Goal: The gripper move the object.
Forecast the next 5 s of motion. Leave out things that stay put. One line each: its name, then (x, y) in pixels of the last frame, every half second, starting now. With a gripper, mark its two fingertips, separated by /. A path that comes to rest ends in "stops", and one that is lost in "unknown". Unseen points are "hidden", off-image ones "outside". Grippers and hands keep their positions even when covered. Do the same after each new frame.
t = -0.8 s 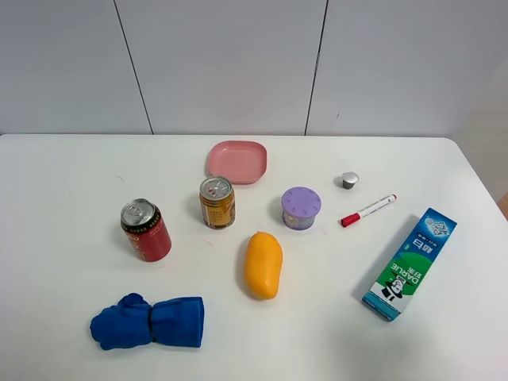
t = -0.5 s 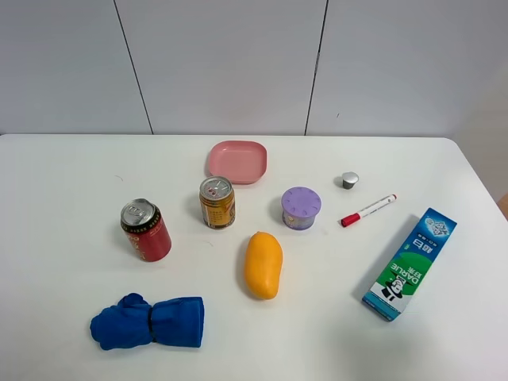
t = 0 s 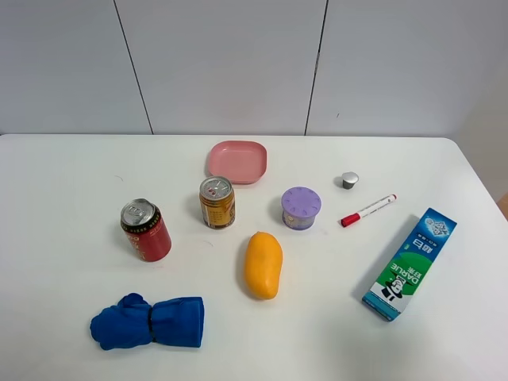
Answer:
small dark coffee capsule with silver lid: (350, 180) (350, 180) (350, 180) (350, 180) (350, 180) (350, 180) (350, 180) (350, 180) (345, 146) (285, 90) (198, 98)
black robot gripper: outside outside outside (378, 136)/(424, 138) (344, 158)/(385, 155) (339, 177)/(377, 174) (335, 185)/(370, 182) (339, 188)/(363, 186) (337, 154)/(355, 151) (277, 98)/(296, 93) (190, 106)/(206, 99)

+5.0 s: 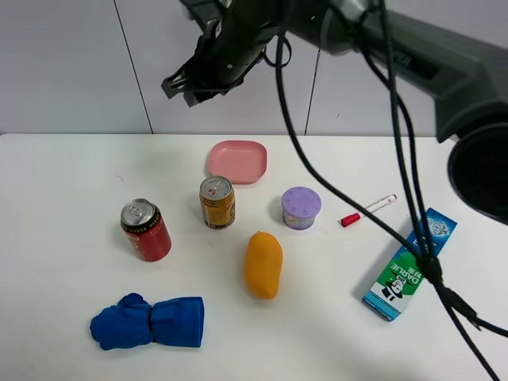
small dark coffee capsule with silver lid: (198, 98) (186, 153) (203, 141) (238, 132) (240, 163) (236, 157) (236, 156) (227, 160) stops
black robot gripper: (190, 106)/(206, 99) (180, 160)/(194, 154) (196, 148)/(211, 144) (231, 139)/(247, 135) (234, 170)/(248, 166) (230, 164)/(245, 160) (229, 164)/(245, 160) (220, 151)/(264, 143) outside outside outside

